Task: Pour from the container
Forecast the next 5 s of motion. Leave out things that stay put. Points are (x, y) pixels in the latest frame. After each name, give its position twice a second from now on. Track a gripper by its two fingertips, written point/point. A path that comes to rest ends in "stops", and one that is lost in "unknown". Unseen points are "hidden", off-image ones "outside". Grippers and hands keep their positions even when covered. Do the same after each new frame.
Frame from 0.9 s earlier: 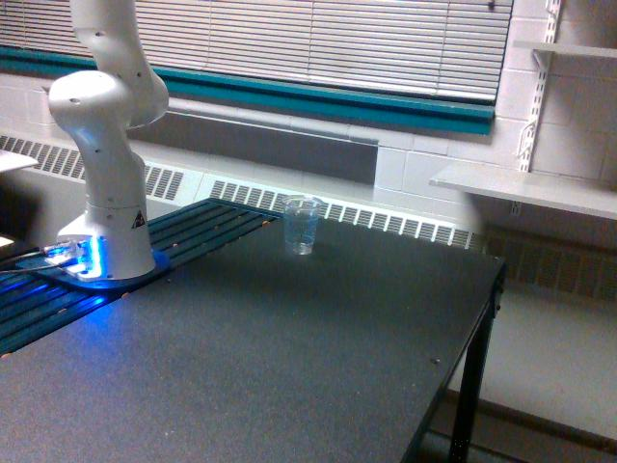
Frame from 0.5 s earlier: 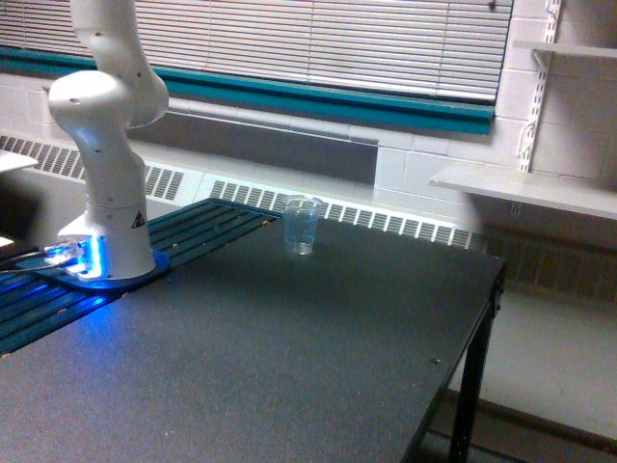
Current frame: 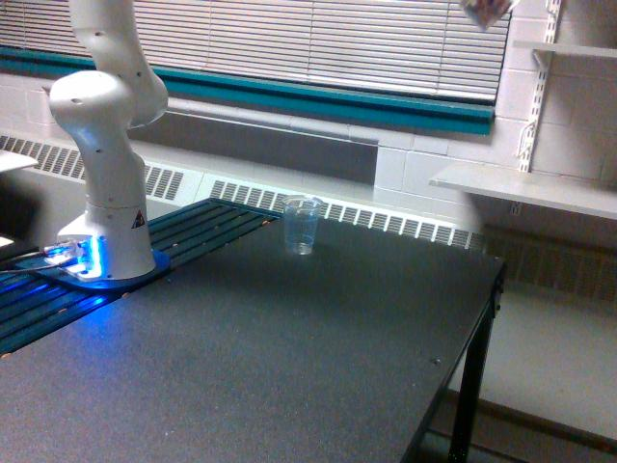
clear plastic cup: (496, 1) (466, 29) (420, 50) (378, 76) (344, 105) (321, 125) (303, 141) (290, 152) (280, 164) (274, 174) (275, 180)
small colorful candies: (486, 10) (449, 48) (405, 68) (364, 90) (330, 118) (307, 136) (288, 151) (275, 161) (265, 172) (259, 180) (261, 185)
gripper: outside (464, 38)/(463, 38) (418, 59)/(416, 60) (376, 84)/(374, 84) (344, 113)/(342, 113) (319, 133)/(317, 133) (302, 146)/(300, 146) (289, 156)/(288, 156) (280, 168)/(278, 167) (272, 178)/(271, 178) (272, 184)/(270, 183)

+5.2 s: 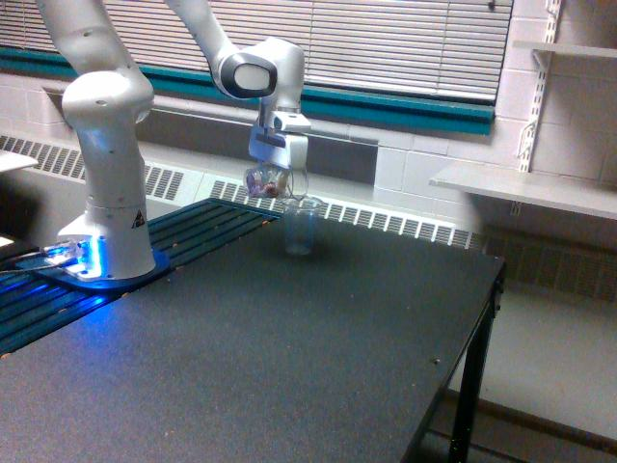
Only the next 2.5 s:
small colorful candies: (262, 186) (265, 189) (275, 187) (293, 200) (299, 219) (305, 238)

